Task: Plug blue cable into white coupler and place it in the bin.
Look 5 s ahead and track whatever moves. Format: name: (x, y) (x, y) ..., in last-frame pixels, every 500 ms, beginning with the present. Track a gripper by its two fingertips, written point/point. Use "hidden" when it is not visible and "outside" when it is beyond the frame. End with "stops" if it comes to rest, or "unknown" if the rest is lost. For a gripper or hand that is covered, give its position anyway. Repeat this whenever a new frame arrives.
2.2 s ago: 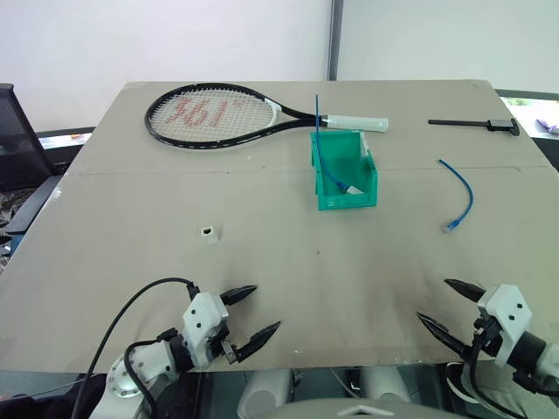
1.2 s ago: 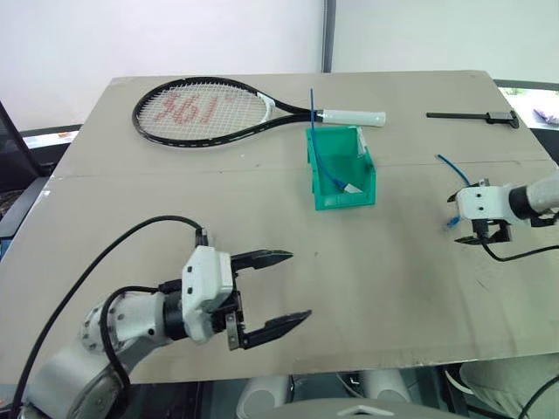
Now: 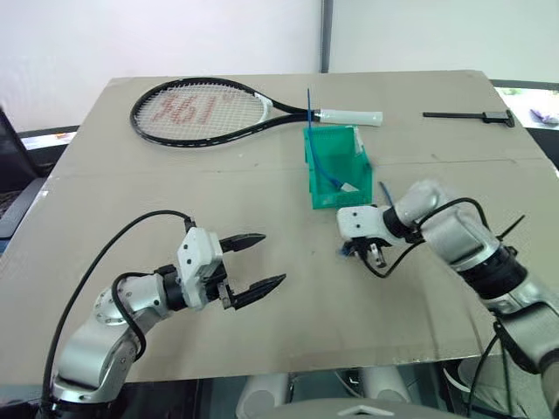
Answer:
blue network cable: (376, 223) (371, 223) (373, 224) (374, 224) (398, 205) (420, 190) (431, 190) (419, 193) (399, 191) (395, 194) (405, 191)
white coupler: hidden hidden hidden (208, 235) (208, 235) (208, 235) (208, 235) hidden (201, 237) (200, 236) (229, 234)
left gripper: (266, 236)/(286, 275) (287, 240)/(301, 269) (314, 242)/(322, 258) (335, 244)/(338, 249) (349, 222)/(353, 230) (362, 206)/(365, 217) (357, 211)/(362, 226) (294, 196)/(311, 230) (197, 203)/(221, 230) (187, 218)/(206, 240) (226, 232)/(236, 241)
right gripper: (343, 245)/(346, 253) (363, 245)/(357, 263) (398, 247)/(380, 278) (427, 251)/(399, 290) (392, 225)/(382, 247) (365, 205)/(368, 214) (367, 204)/(370, 216) (361, 207)/(365, 219) (347, 205)/(351, 217) (344, 208)/(349, 220) (353, 211)/(355, 221)

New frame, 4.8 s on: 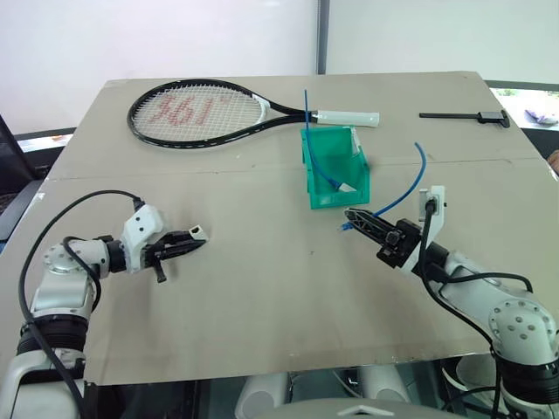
blue network cable: (397, 196) (418, 185) (373, 164) (328, 175) (308, 181) (302, 190) (289, 199) (285, 202) (285, 200) (283, 164) (282, 109)
white coupler: (199, 235) (274, 232) (313, 250) (315, 248) (316, 248) (316, 248) (316, 248) (316, 248) (316, 248) (325, 215) (339, 159)
left gripper: (196, 233)/(206, 241) (271, 230)/(281, 240) (312, 246)/(316, 258) (314, 245)/(319, 257) (315, 244)/(320, 256) (315, 244)/(320, 256) (315, 244)/(320, 256) (316, 244)/(321, 256) (317, 244)/(321, 256) (324, 213)/(328, 223) (341, 161)/(344, 167)
right gripper: (345, 210)/(349, 222) (364, 213)/(362, 219) (344, 207)/(341, 215) (317, 224)/(316, 231) (309, 230)/(308, 237) (310, 233)/(310, 241) (309, 235)/(311, 244) (304, 237)/(306, 245) (302, 237)/(304, 244) (335, 227)/(323, 242) (395, 216)/(362, 243)

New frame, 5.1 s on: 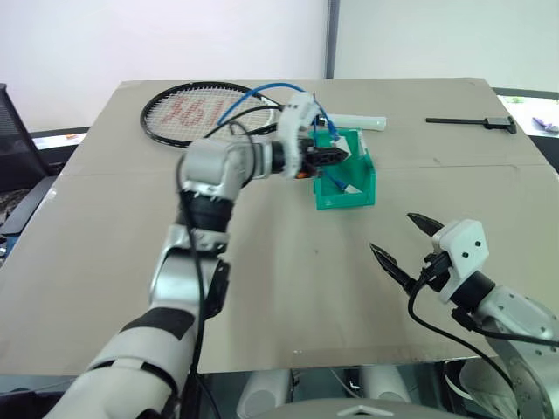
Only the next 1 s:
blue network cable: (282, 98) (301, 134) (310, 141)
white coupler: (341, 148) (347, 176) (352, 176)
left gripper: (344, 151)/(348, 156) (342, 144)/(347, 151) (281, 172)/(304, 191)
right gripper: (407, 214)/(369, 244) (430, 216)/(387, 241) (428, 201)/(391, 230)

